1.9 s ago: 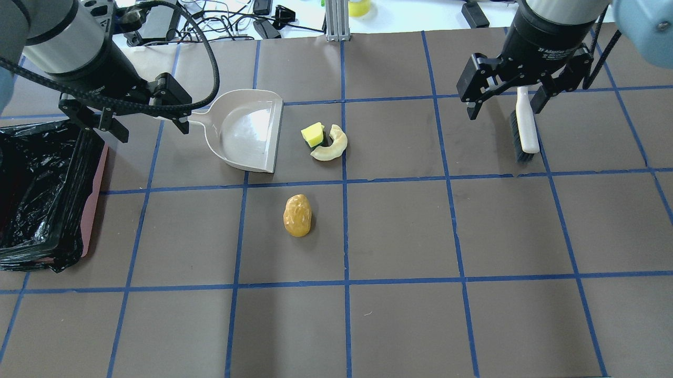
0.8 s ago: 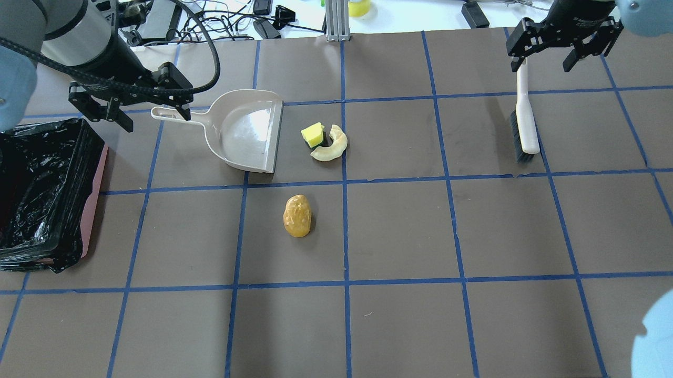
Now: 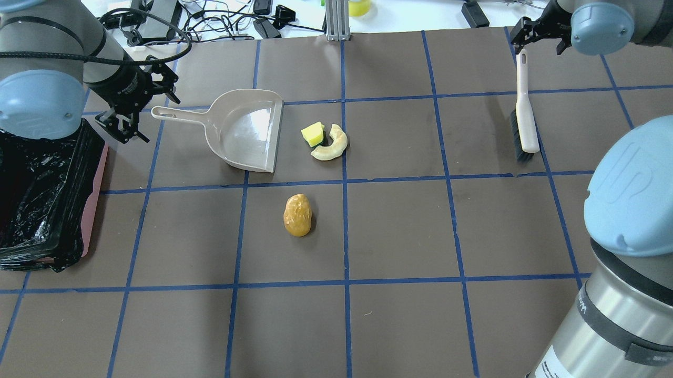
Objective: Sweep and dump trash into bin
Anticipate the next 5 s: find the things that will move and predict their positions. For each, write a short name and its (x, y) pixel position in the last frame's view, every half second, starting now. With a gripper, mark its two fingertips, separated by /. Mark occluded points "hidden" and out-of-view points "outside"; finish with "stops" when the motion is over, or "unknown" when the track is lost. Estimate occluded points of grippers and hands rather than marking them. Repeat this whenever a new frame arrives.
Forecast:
white hand brush: (525, 116) (525, 116) (525, 116) (525, 116) (525, 116) (524, 115) (521, 112) (518, 109) (502, 110) (451, 120) (399, 131)
robot's left gripper: (148, 140)/(176, 105) (165, 141)/(185, 106) (175, 126)/(191, 95) (181, 123)/(196, 94) (178, 127)/(192, 99) (179, 126)/(188, 102) (178, 118)/(182, 108) (171, 113)/(175, 102) (192, 118)/(195, 107) (185, 121)/(187, 110) (185, 122)/(187, 111)
robot's right gripper: (519, 51)/(558, 52) (517, 60)/(552, 62) (510, 70)/(542, 72) (513, 75)/(534, 76) (512, 77)/(531, 78) (509, 81)/(530, 82) (514, 80)/(527, 81) (515, 78)/(525, 78) (496, 64)/(506, 64) (441, 65)/(452, 66) (397, 93)/(407, 95)

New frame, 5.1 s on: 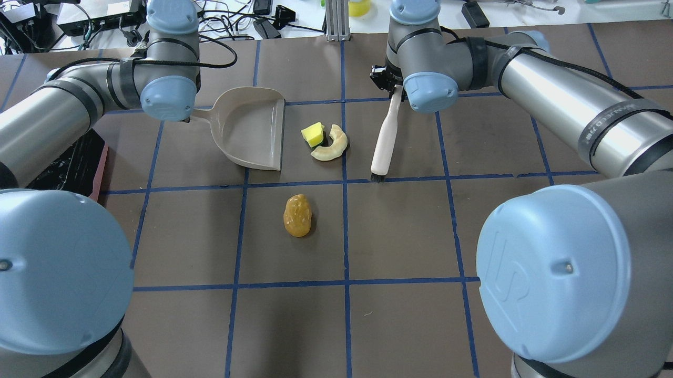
beige dustpan: (243, 125) (243, 125) (243, 125) (243, 125) (243, 125) (243, 125) (244, 125) (249, 125) (239, 140) (231, 160) (229, 178)
white hand brush: (387, 133) (373, 137) (357, 138) (335, 132) (307, 127) (278, 125) (282, 124) (324, 122) (350, 164) (353, 200) (338, 214)
yellow sponge piece: (312, 134) (312, 134) (312, 134) (301, 131) (278, 120) (257, 103) (258, 103) (263, 103) (256, 117) (249, 136) (247, 152)
pale curved bread piece: (331, 145) (331, 145) (330, 144) (314, 140) (287, 131) (259, 118) (259, 117) (265, 118) (257, 132) (250, 153) (249, 170)
robot's left gripper: (185, 122)/(187, 111) (185, 122)/(187, 111) (185, 122)/(187, 111) (185, 122)/(187, 111) (185, 122)/(187, 111) (185, 122)/(187, 111) (185, 122)/(187, 111) (194, 121)/(196, 110) (189, 133)/(192, 122) (169, 155)/(173, 144) (167, 173)/(171, 161)
robot's right gripper: (393, 96)/(402, 98) (377, 100)/(387, 103) (367, 101)/(376, 104) (347, 94)/(356, 98) (322, 87)/(331, 91) (294, 83)/(303, 88) (293, 82)/(303, 86) (340, 81)/(350, 84) (373, 123)/(384, 125) (362, 152)/(373, 156) (355, 168)/(365, 172)

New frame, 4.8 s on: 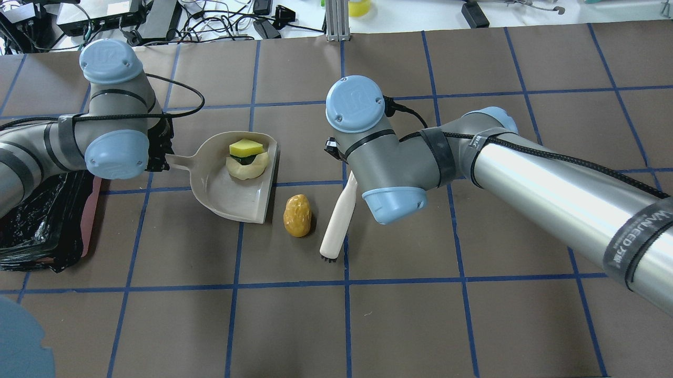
beige dustpan: (228, 174) (231, 185) (237, 188) (243, 191) (247, 192) (247, 192) (248, 193) (250, 196) (252, 196) (256, 186) (236, 154)
white hand brush: (342, 213) (330, 217) (316, 210) (295, 197) (276, 186) (283, 191) (289, 194) (296, 193) (321, 185) (379, 158) (449, 131)
yellow sponge piece: (246, 149) (250, 158) (255, 161) (256, 162) (257, 164) (257, 164) (257, 165) (258, 168) (260, 168) (264, 158) (243, 125)
pale curved bread piece: (248, 167) (250, 176) (254, 180) (254, 180) (253, 180) (254, 181) (256, 182) (257, 184) (259, 184) (264, 175) (245, 142)
golden brown potato: (298, 215) (298, 215) (294, 214) (270, 203) (244, 198) (252, 207) (255, 212) (256, 213) (259, 213) (263, 202) (238, 170)
robot's left gripper: (166, 169)/(170, 158) (170, 179)/(173, 166) (175, 183)/(179, 170) (185, 186)/(188, 173) (186, 191)/(189, 178) (186, 191)/(189, 178) (187, 191)/(189, 178) (188, 194)/(191, 182) (188, 195)/(191, 183) (195, 189)/(198, 176) (181, 158)/(182, 145)
robot's right gripper: (355, 164)/(366, 168) (347, 170)/(358, 174) (335, 165)/(345, 169) (318, 154)/(327, 159) (299, 142)/(308, 147) (297, 145)/(306, 149) (308, 147)/(318, 150) (310, 149)/(320, 152) (331, 139)/(341, 142) (381, 116)/(391, 117) (448, 89)/(459, 88)

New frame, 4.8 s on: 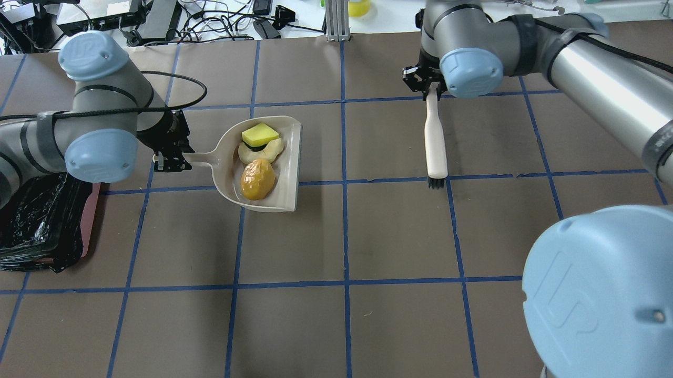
beige dustpan: (251, 164) (201, 132) (136, 116) (59, 139) (15, 162) (0, 172) (0, 175) (0, 176) (0, 173) (0, 171) (0, 168)
white hand brush: (434, 134) (482, 125) (519, 120) (529, 124) (531, 126) stops
yellow sponge piece: (260, 134) (207, 103) (143, 87) (68, 104) (21, 126) (2, 142) (0, 151) (0, 157) (0, 162) stops
pale curved bread piece: (261, 151) (211, 121) (148, 106) (72, 126) (21, 149) (1, 163) (0, 169) (0, 175) (0, 179) (0, 183) hidden
golden brown potato: (257, 178) (198, 151) (126, 137) (44, 157) (3, 171) hidden hidden hidden hidden (49, 208) (51, 210)
robot's left gripper: (188, 168)/(190, 155) (150, 138)/(151, 124) (64, 129)/(67, 115) outside outside outside outside outside outside outside outside
robot's right gripper: (427, 97)/(438, 97) (486, 81)/(497, 82) (509, 82)/(519, 83) (515, 87)/(525, 87) (515, 89)/(525, 89) (514, 92)/(524, 92) (509, 93)/(531, 92) (508, 85)/(544, 84) (475, 70)/(518, 68) (435, 83)/(486, 82) (448, 107)/(505, 105)

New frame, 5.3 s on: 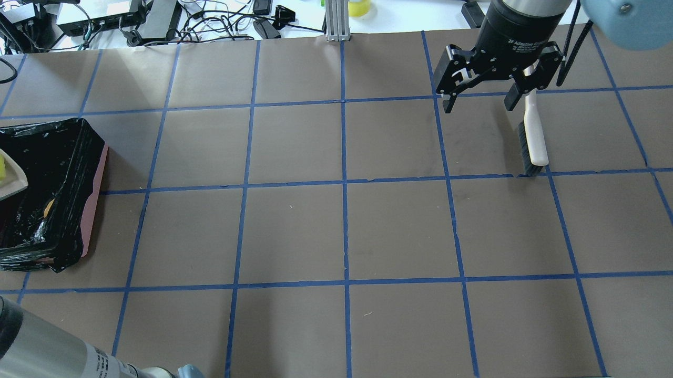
beige dustpan: (0, 166) (0, 154) (0, 144) (0, 135) (26, 126) (129, 113) (189, 118) (210, 121) (230, 124) (238, 129) (240, 131)
yellow sponge piece: (0, 166) (12, 170) (44, 188) (39, 192) (39, 192) (39, 192) (39, 192) (39, 192) (39, 192) hidden hidden
pale curved bread piece: hidden (12, 196) (25, 232) (25, 232) (25, 232) (25, 232) (25, 232) hidden hidden hidden hidden
robot's left gripper: outside outside outside outside outside (49, 91)/(58, 78) (121, 110)/(126, 98) (146, 118)/(150, 107) (170, 125)/(173, 114) (179, 126)/(182, 115) (181, 124)/(185, 114)

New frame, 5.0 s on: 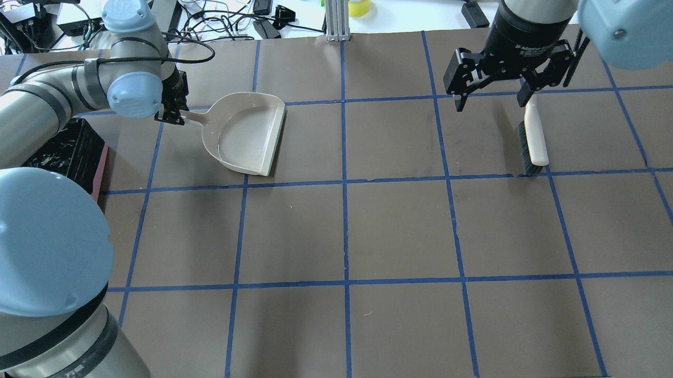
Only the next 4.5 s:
robot's left gripper: (181, 124)/(185, 114) (182, 126)/(186, 115) (181, 125)/(184, 115) (180, 127)/(185, 109) (170, 114)/(183, 85) (147, 91)/(182, 66) (139, 104)/(187, 90) (139, 112)/(192, 103) (151, 116)/(204, 111) (159, 113)/(211, 106)

